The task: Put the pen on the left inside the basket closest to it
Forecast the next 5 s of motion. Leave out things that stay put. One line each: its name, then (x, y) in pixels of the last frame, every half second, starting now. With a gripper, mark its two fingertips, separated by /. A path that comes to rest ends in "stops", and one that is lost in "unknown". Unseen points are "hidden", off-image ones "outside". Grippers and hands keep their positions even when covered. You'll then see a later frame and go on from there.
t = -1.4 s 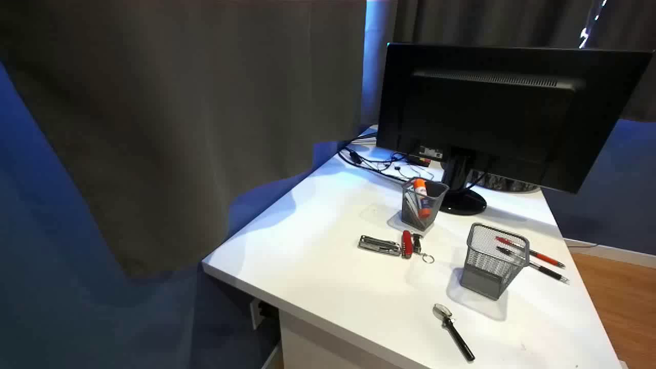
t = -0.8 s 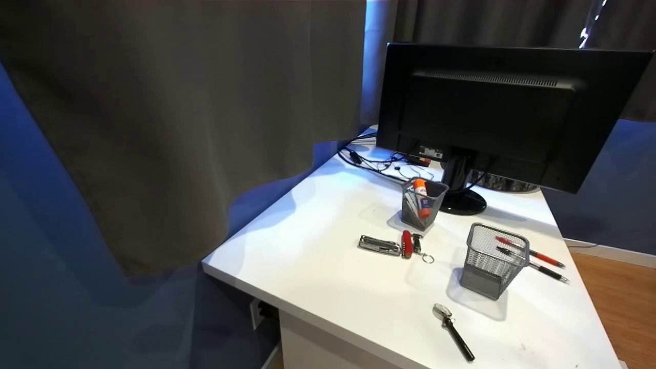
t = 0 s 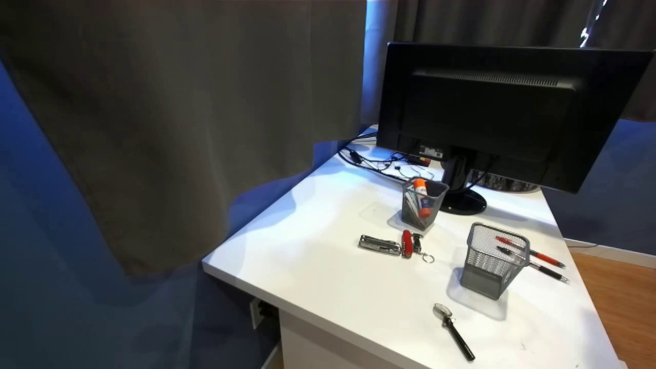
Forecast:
gripper: outside (647, 206)/(632, 218) (644, 203)/(629, 215) (604, 210)/(592, 222) (594, 235)/(587, 251) (572, 252)/(567, 270) (558, 256)/(554, 274) (553, 265)/(549, 278) (553, 264)/(548, 279) (551, 267)/(548, 278) (549, 273)/(548, 276)

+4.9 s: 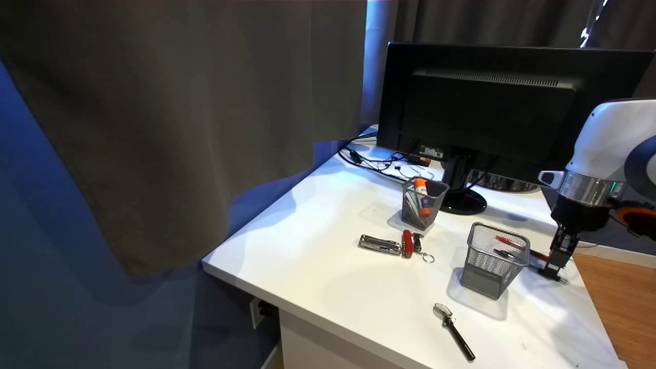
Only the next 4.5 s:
black pen: (531, 266) (528, 247) (529, 227) (530, 218) (527, 223) (518, 232) (509, 239) (505, 242) stops
gripper: (549, 273)/(548, 276) (546, 268)/(546, 270) (547, 229)/(547, 232) (549, 221)/(550, 224) (547, 230)/(549, 233) (539, 239)/(540, 242) (530, 246)/(531, 249) (527, 247)/(528, 251) (524, 239)/(528, 252) (533, 204)/(541, 225)

